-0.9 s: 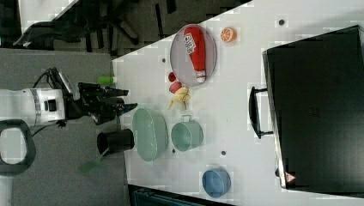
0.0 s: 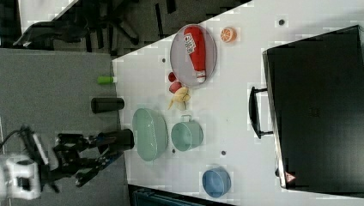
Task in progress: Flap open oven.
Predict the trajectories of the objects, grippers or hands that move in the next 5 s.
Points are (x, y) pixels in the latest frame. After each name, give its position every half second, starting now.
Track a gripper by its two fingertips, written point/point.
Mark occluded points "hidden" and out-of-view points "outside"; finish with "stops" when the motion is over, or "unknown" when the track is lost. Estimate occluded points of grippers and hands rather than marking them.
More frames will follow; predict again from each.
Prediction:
oven door with black handle: (270, 112) (270, 112) (270, 112) (270, 112) (270, 112) (270, 112) (270, 112) (268, 111) (262, 111) (260, 111) (259, 110)
robot gripper: (116, 138)/(121, 153) (142, 143)/(144, 148) (178, 135)/(179, 140) (215, 128)/(214, 131) (246, 121)/(245, 123) (251, 118)/(249, 120) (256, 114)/(254, 116) (258, 112)/(255, 113) (250, 110)/(248, 112) (249, 113)/(246, 114) (248, 116)/(246, 117)

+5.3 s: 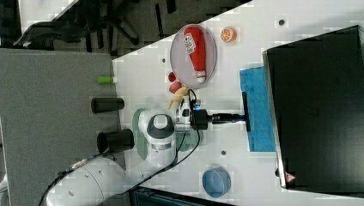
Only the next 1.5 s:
robot gripper: (248, 118)/(246, 119) (225, 108)/(226, 111) (194, 103)/(198, 106) (152, 108)/(155, 113)

